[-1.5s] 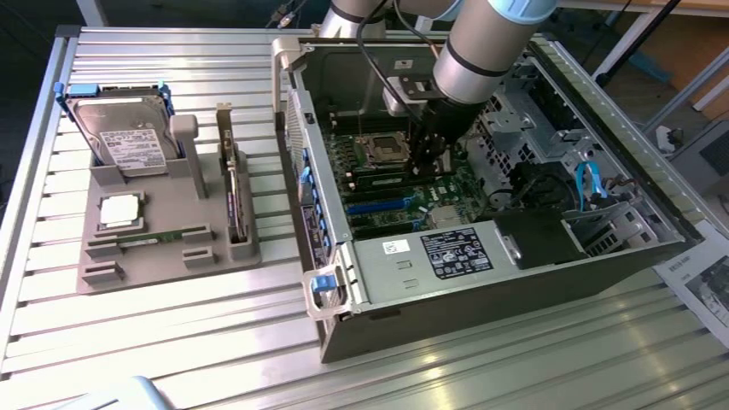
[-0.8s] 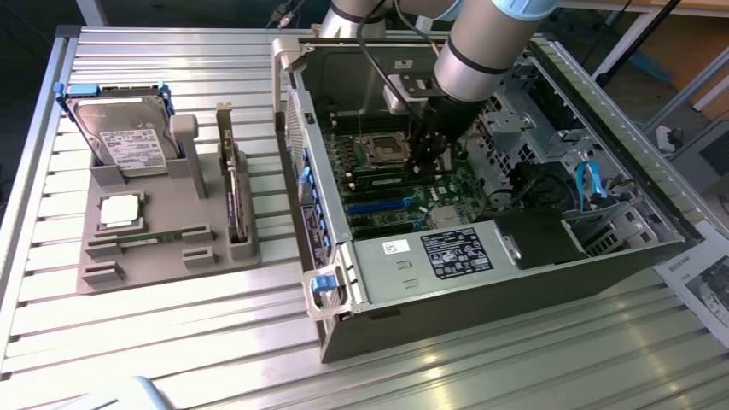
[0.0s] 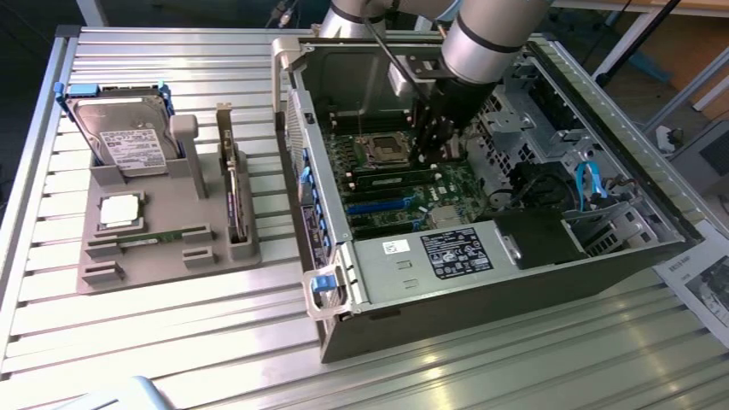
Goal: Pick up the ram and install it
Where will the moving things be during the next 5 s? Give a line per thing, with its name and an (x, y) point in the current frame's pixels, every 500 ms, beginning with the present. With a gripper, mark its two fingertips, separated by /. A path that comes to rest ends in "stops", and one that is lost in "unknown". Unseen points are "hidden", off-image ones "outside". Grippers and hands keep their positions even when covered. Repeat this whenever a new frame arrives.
black robot gripper: (416, 165)/(413, 161) (420, 156)/(416, 152) (424, 147)/(418, 143) (428, 138)/(420, 134) (432, 129)/(422, 125) (434, 125)/(423, 121) stops

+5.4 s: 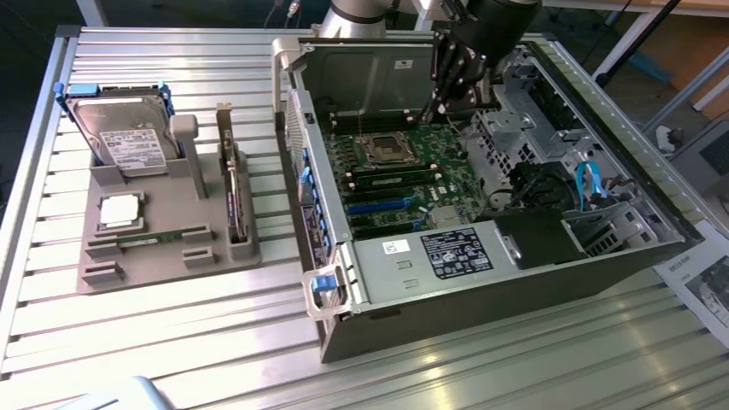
black robot gripper: (435, 120)/(424, 117) (447, 120)/(439, 117) (454, 120)/(449, 117) (454, 122)/(449, 119) (454, 124)/(450, 121) (453, 128)/(448, 125) (452, 132)/(448, 129) (452, 136)/(447, 132) (452, 138)/(447, 134) stops

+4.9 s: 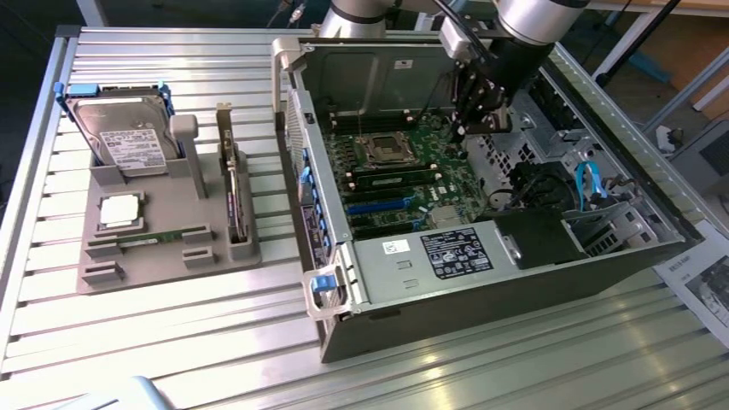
black robot gripper: (453, 140)/(450, 137) (452, 143)/(449, 140) (452, 144)/(448, 141) (451, 146)/(448, 142) (450, 148)/(447, 144) (449, 150)/(446, 147) (447, 152)/(445, 149) (447, 154)/(443, 151) (445, 157)/(442, 154) stops

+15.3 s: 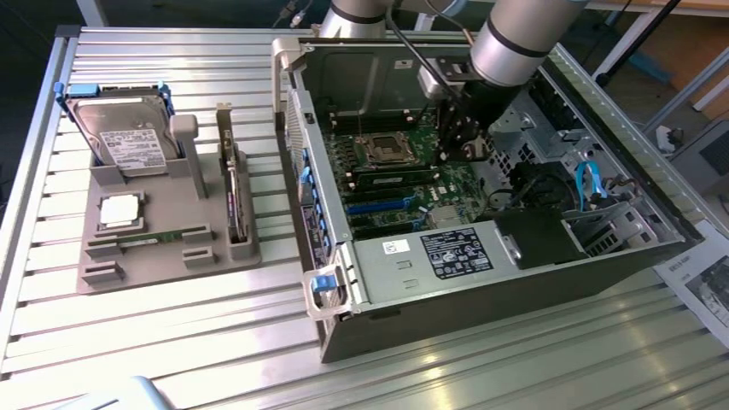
black robot gripper: (437, 164)/(435, 161) (428, 165)/(426, 161) (418, 165)/(416, 162) (408, 167)/(405, 164) (402, 169)/(400, 165) (399, 170)/(396, 167) (398, 172)/(396, 168) stops

